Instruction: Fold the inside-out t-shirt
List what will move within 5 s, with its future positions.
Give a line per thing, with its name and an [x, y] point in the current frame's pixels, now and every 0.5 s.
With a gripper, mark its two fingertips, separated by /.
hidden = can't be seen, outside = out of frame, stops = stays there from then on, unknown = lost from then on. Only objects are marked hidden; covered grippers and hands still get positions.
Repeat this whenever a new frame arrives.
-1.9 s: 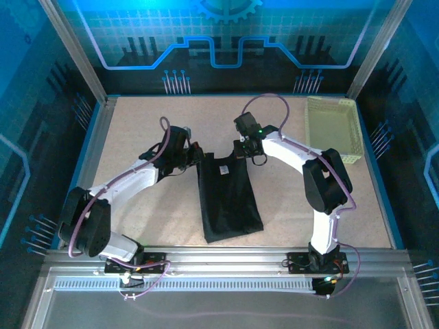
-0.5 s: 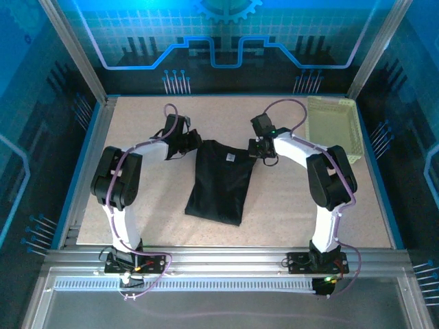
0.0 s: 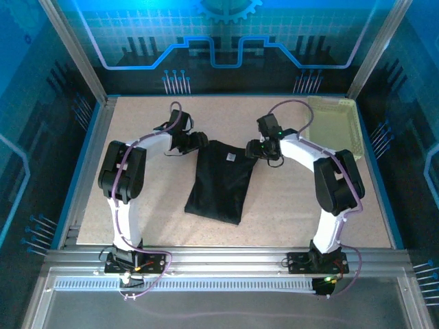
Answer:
black t-shirt: [220, 182] [220, 182] [220, 182] [219, 184] [222, 187] [228, 189] stops
robot's left gripper: [194, 148]/[205, 143] [202, 149]/[213, 146] [204, 149]/[212, 146] [208, 149]/[212, 147] [209, 159]/[210, 158] [221, 160]/[222, 160] [211, 155]/[211, 155] [210, 156]/[212, 155] [200, 157]/[207, 155] [202, 155]/[211, 152] [206, 154]/[207, 154]
robot's right gripper: [251, 153]/[266, 155] [245, 160]/[258, 163] [246, 160]/[254, 161] [241, 159]/[244, 160] [244, 160]/[245, 160] [240, 155]/[241, 155] stops

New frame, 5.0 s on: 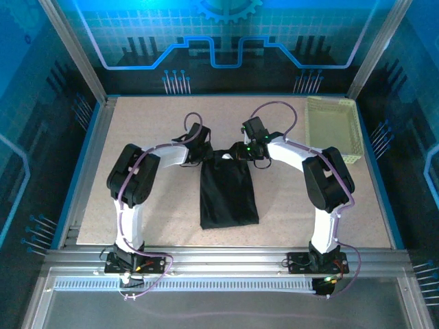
black t-shirt: [228, 187] [220, 178] [222, 142] [224, 106] [224, 155] [225, 169] [223, 165] [221, 170] [219, 176] [219, 170] [216, 168]
robot's left gripper: [206, 154]/[207, 154] [201, 138]/[202, 137] [196, 117]/[197, 116] [198, 88]/[199, 88] [209, 163]/[210, 162] [201, 173]/[202, 173] [196, 148]/[197, 148] [195, 143]/[196, 143] [195, 164]/[196, 164] [193, 157]/[194, 157] [189, 155]/[190, 155]
robot's right gripper: [240, 155]/[241, 155] [241, 150]/[242, 150] [241, 120]/[242, 120] [244, 88]/[245, 88] [246, 156]/[247, 156] [249, 170]/[250, 170] [242, 147]/[243, 147] [242, 145]/[243, 145] [245, 167]/[246, 167] [239, 154]/[240, 154] [236, 151]/[237, 151]

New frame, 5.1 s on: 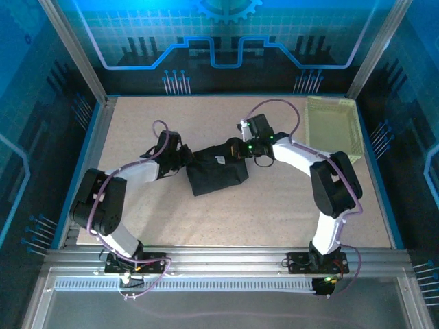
black t-shirt: [216, 167] [211, 167] [211, 167] [211, 167] [212, 167] [202, 164] [192, 160] [188, 156] [168, 142] [147, 130] [147, 130]
robot's left gripper: [189, 156]/[190, 155] [182, 160]/[185, 159] [173, 153]/[183, 148] [187, 175]/[196, 170] [182, 169]/[191, 166] [200, 181]/[210, 178] [171, 169]/[182, 164] [188, 169]/[202, 166] [163, 152]/[177, 147] [136, 146]/[156, 138] [133, 156]/[156, 152]
robot's right gripper: [235, 151]/[236, 151] [231, 150]/[240, 150] [235, 145]/[246, 142] [228, 166]/[235, 164] [235, 161]/[244, 159] [230, 172]/[239, 171] [213, 168]/[227, 166] [237, 173]/[253, 170] [255, 174]/[272, 172] [282, 163]/[304, 165] [290, 163]/[312, 163]

